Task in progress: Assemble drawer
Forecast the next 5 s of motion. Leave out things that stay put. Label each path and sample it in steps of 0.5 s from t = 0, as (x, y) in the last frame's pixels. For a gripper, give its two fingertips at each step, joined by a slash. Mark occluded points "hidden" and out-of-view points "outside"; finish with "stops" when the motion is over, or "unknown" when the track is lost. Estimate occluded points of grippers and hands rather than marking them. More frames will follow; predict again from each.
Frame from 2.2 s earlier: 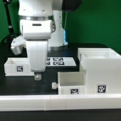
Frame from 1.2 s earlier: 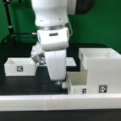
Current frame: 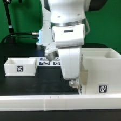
gripper: (71, 84)/(70, 73) (57, 81)/(58, 71) (67, 85)/(67, 74) (72, 86)/(73, 75) (54, 77)/(58, 67) (43, 68)/(49, 60) (37, 66)/(47, 59) (28, 62)/(44, 58) (26, 61)/(44, 59) (27, 59)/(45, 59) (27, 60)/(46, 59)

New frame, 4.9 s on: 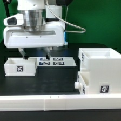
white drawer with knob: (21, 67) (21, 67) (21, 67) (21, 67) (22, 67) (26, 65) (31, 63) (34, 65) (38, 65) (43, 67) (47, 69)
gripper: (27, 59)/(46, 59) (27, 63)/(45, 63) (27, 68)/(44, 67) (30, 68)/(41, 68) (35, 68)/(36, 68) (36, 67)/(37, 67) (43, 63)/(44, 62) (41, 63)/(42, 62) (41, 63)/(42, 62) (43, 64)/(43, 63) (45, 66)/(45, 65)

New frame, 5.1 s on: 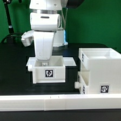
white drawer with knob: (48, 69) (61, 72) (64, 73) (70, 72) (70, 73) (71, 73) (72, 73) stops
gripper: (44, 66)/(45, 66) (53, 69)/(53, 68) (57, 69)/(57, 69) (62, 69)/(62, 69) (63, 70)/(63, 69) (63, 70)/(63, 69) (65, 70)/(65, 69) (66, 70)/(66, 70) (65, 70)/(65, 69) (66, 68)/(64, 62) (53, 55)/(52, 48)

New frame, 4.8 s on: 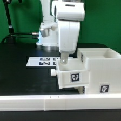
white drawer with knob: (72, 73) (72, 73) (72, 73) (72, 73) (77, 73) (88, 72) (95, 71) stops
gripper: (62, 61)/(60, 54) (42, 53)/(41, 46) (35, 62)/(34, 54) (39, 71)/(36, 61) (51, 71)/(50, 61) (62, 71)/(61, 60) (72, 71)/(72, 60) (68, 68)/(69, 57) (64, 54)/(67, 45) (64, 38)/(68, 32) (64, 39)/(68, 32)

